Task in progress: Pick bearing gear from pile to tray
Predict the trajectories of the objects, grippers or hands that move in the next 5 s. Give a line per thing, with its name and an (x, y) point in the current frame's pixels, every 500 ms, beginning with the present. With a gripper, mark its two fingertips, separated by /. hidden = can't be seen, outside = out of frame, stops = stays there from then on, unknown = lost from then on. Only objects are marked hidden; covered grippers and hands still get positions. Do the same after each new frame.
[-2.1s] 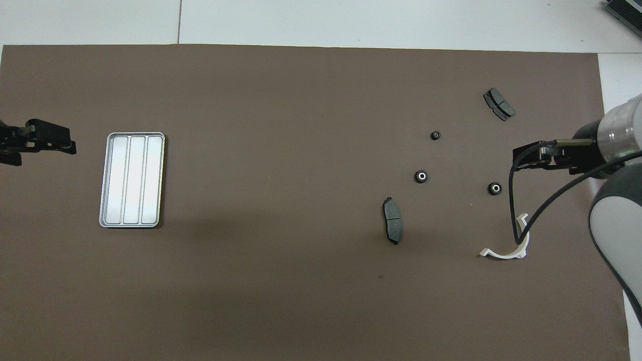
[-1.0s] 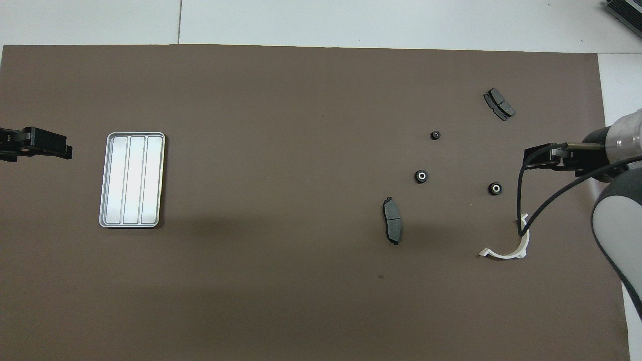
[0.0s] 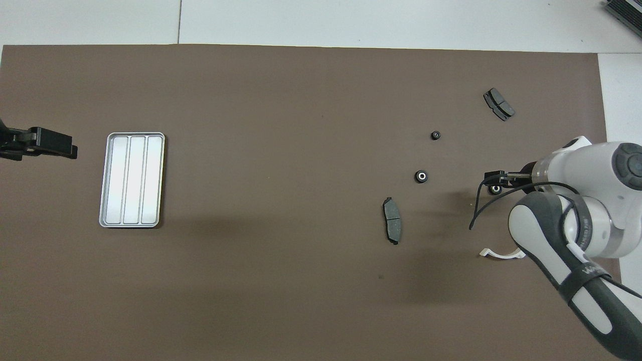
black bearing gear with silver centre: (495, 189) hidden hidden hidden hidden hidden hidden hidden (291, 185) stops
robot's left gripper: (70, 151)/(17, 153) (65, 142)/(12, 144) (67, 137)/(14, 140) (72, 139)/(21, 142) (75, 143)/(24, 146) (78, 145)/(28, 148) (81, 147)/(32, 150) (105, 149)/(58, 154) (171, 136)/(127, 145) (258, 150)/(220, 158) (294, 156)/(258, 165)
robot's right gripper: (523, 185)/(488, 181) (513, 192)/(480, 189) (502, 192)/(488, 191) (485, 182)/(473, 180) (414, 174)/(401, 170) (339, 180)/(326, 175) (300, 185)/(288, 181) (305, 191)/(280, 181) (342, 166)/(308, 151) (413, 162)/(377, 152) (442, 160)/(408, 153)

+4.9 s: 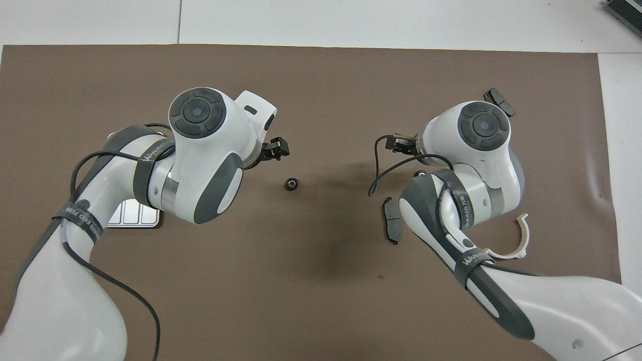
robot's left gripper: (289, 153)/(253, 163) (297, 161)/(264, 169) (304, 174)/(271, 179) (305, 182)/(276, 185) (305, 184)/(280, 187) (306, 185)/(284, 187) (303, 185)/(284, 187) (300, 185)/(285, 186) (298, 185)/(285, 186) (298, 185)/(285, 186) (290, 174)/(278, 175)
robot's right gripper: (443, 158)/(408, 151) (439, 171)/(406, 165) (434, 179)/(407, 174) (426, 179)/(413, 176) (439, 163)/(426, 160) (442, 152)/(429, 149) (442, 146)/(429, 142) (443, 136)/(429, 133) (441, 133)/(428, 130) (437, 132)/(424, 128) (424, 135)/(410, 131)

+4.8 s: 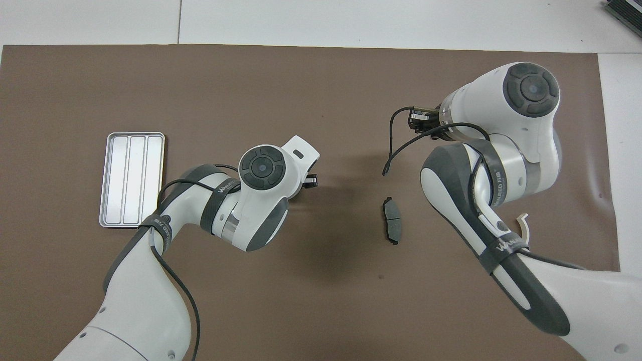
robot's left gripper: (297, 182)/(284, 183) (259, 159)/(246, 161) (162, 156)/(147, 158) (132, 175)/(119, 175) (137, 177)/(124, 177) (141, 175)/(120, 175) (207, 172)/(184, 175) (275, 176)/(254, 180) (289, 177)/(269, 181) (297, 184)/(277, 188) (300, 188)/(279, 192)
robot's right gripper: (431, 133)/(417, 129) (402, 140)/(388, 136) (336, 172)/(322, 169) (302, 185)/(289, 183) (302, 200)/(280, 197) (333, 166)/(296, 157) (415, 124)/(378, 112) (468, 117)/(430, 112) (455, 126)/(421, 123) (447, 136)/(420, 133) (441, 138)/(425, 136)

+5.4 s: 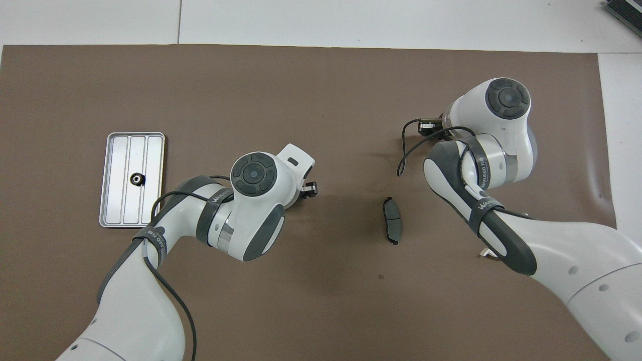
robot's left gripper: (302, 192)/(281, 196) (298, 193)/(284, 196) (297, 193)/(285, 195) (287, 182)/(275, 185) (205, 168)/(191, 170) (136, 176)/(122, 178) (126, 197)/(113, 197) (132, 196)/(108, 197) (185, 188)/(159, 191) (268, 186)/(244, 191) (295, 186)/(275, 191)
robot's right gripper: (438, 135)/(430, 135) (448, 124)/(439, 123) (450, 123)/(440, 122) (402, 140)/(392, 138) (346, 165)/(337, 162) (310, 189)/(301, 187) (306, 201)/(292, 198) (351, 165)/(314, 153) (444, 135)/(402, 122) (554, 133)/(503, 127) (570, 152)/(516, 146)

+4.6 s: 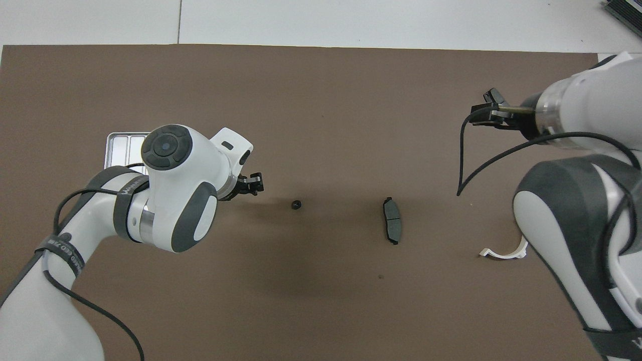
robot's left gripper: (276, 185)/(253, 190) (299, 188)/(278, 192) (303, 192)/(283, 196) (307, 199)/(288, 203) (306, 200)/(289, 203) (304, 200)/(291, 202) (302, 200)/(291, 202) (301, 200)/(291, 201) (294, 195)/(285, 197) (240, 171)/(230, 174) (140, 169)/(130, 171)
robot's right gripper: (565, 138)/(512, 132) (571, 156)/(518, 149) (580, 164)/(525, 157) (576, 167)/(522, 162) stops

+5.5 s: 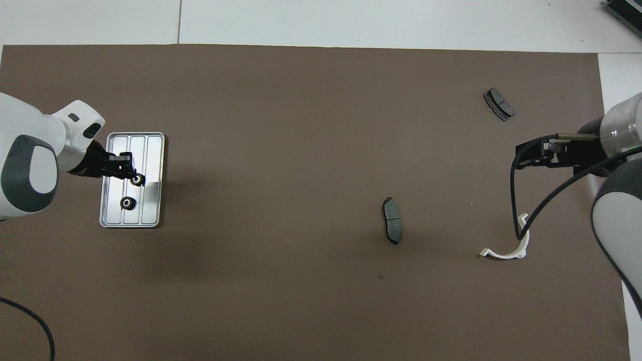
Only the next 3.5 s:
robot's left gripper: (136, 170)/(127, 171) (141, 160)/(132, 162) (148, 156)/(131, 159) (122, 137)/(84, 141) (67, 149)/(15, 152) (57, 176)/(1, 178) (63, 176)/(9, 179) (64, 175)/(10, 178)

